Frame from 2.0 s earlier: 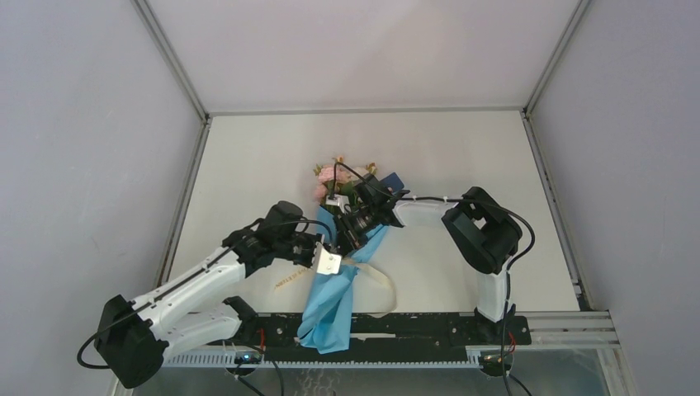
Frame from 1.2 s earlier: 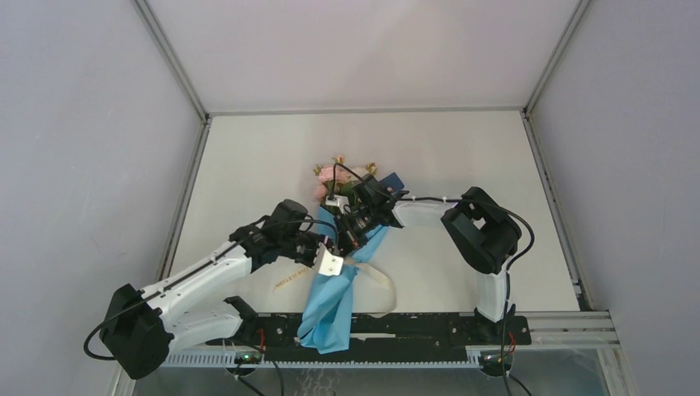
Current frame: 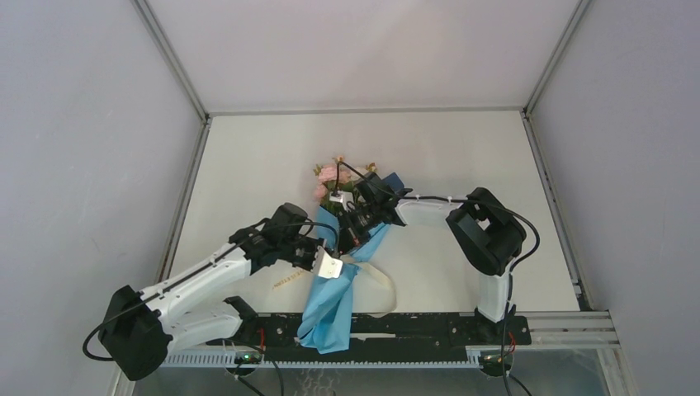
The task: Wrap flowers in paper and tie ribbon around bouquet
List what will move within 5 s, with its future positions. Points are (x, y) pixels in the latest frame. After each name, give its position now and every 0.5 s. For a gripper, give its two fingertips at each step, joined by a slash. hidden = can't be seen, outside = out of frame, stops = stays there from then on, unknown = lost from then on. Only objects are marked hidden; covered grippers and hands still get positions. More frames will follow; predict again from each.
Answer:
cream ribbon: (354, 275) (352, 270) (349, 266) (346, 263) (346, 263) (348, 261) (352, 260) (355, 259) stops
robot's left gripper: (327, 257)/(327, 257) (326, 257)/(326, 257) (320, 240)/(318, 266) (300, 242)/(312, 263) (308, 245)/(311, 251) (299, 239)/(299, 239) (290, 245)/(290, 245) (284, 242)/(284, 242) (281, 234)/(281, 234) (277, 234)/(277, 234) (275, 235)/(275, 235)
robot's right gripper: (336, 256)/(336, 256) (344, 247)/(344, 247) (350, 237)/(350, 237) (350, 237)/(350, 237) (351, 236)/(351, 236) (363, 235)/(363, 235) (382, 248)/(382, 248) (393, 263)/(393, 263) (399, 265)/(399, 265) stops

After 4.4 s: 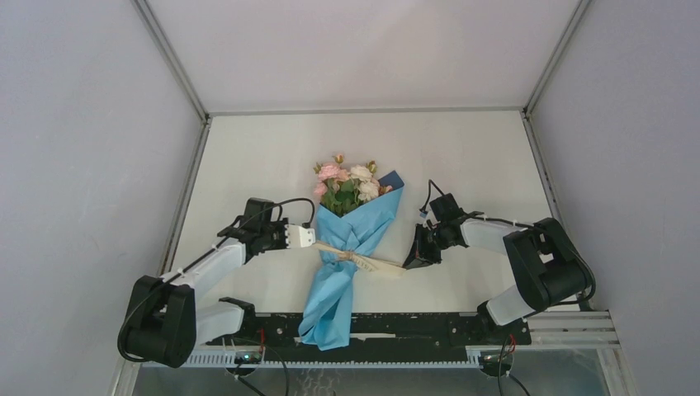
robot's left gripper: (277, 234)/(277, 234) (275, 235)/(275, 235) (303, 223)/(305, 238) (347, 227)/(356, 242) (352, 241)/(354, 243) (328, 244)/(328, 244) (302, 248)/(302, 248) (284, 269)/(284, 269) (280, 244)/(278, 268) (305, 227)/(303, 251) (309, 234)/(309, 234)
robot's right gripper: (404, 266)/(404, 266) (404, 266)/(404, 266) (393, 259)/(393, 259) (393, 257)/(393, 257) (392, 257)/(392, 257) (384, 257)/(390, 259) (380, 256)/(390, 258) (388, 264)/(388, 264) (387, 262)/(387, 262) (389, 260)/(401, 261) (388, 273)/(403, 270)

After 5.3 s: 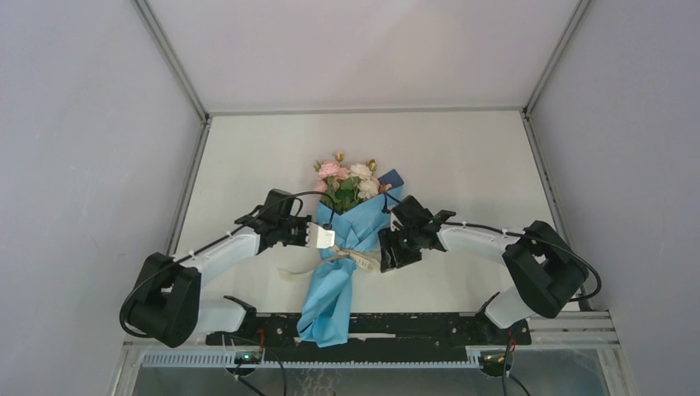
flower bouquet in blue paper: (345, 243) (345, 243) (341, 229) stops
cream ribbon: (346, 259) (346, 257) (353, 252) (353, 252) (354, 252) (361, 246) (360, 245) (359, 244) (358, 246) (355, 251) (355, 253)
robot's left gripper: (308, 231)/(308, 231) (311, 209)/(311, 209) (306, 201)/(306, 201) (302, 202)/(302, 202) (298, 207)/(298, 207) (303, 225)/(303, 225) stops
robot's right gripper: (382, 270)/(396, 266) (388, 272)/(388, 272) (391, 294)/(391, 294) (390, 294)/(390, 294) (393, 293)/(393, 293) (375, 232)/(380, 231) (356, 228)/(362, 228) (354, 231)/(354, 231) (373, 225)/(373, 225) (398, 295)/(398, 295) (385, 256)/(400, 255)

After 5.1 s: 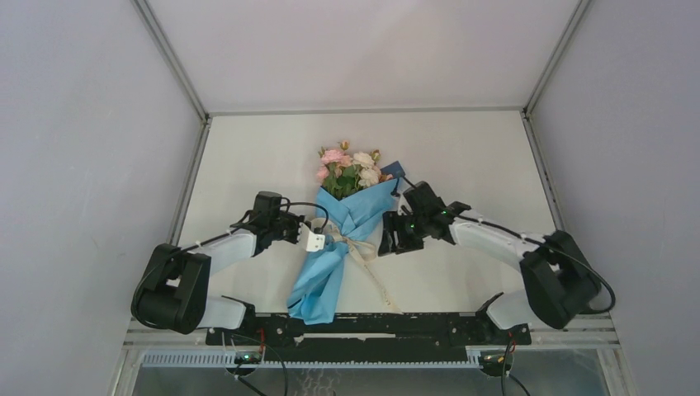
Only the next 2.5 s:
flower bouquet in blue paper: (341, 226) (341, 226) (344, 221) (343, 220) (364, 222) (368, 221)
cream ribbon: (355, 253) (355, 253) (359, 241) (358, 241) (374, 231) (371, 233)
robot's left gripper: (302, 220)/(302, 220) (299, 216)/(299, 216) (289, 224)/(289, 224) (306, 247)/(306, 247) (343, 254)/(343, 256) (291, 200)/(311, 225)
robot's right gripper: (380, 254)/(395, 252) (377, 253)/(377, 253) (395, 246)/(395, 246) (399, 245)/(399, 245) (410, 225)/(410, 225) (439, 196)/(453, 201)

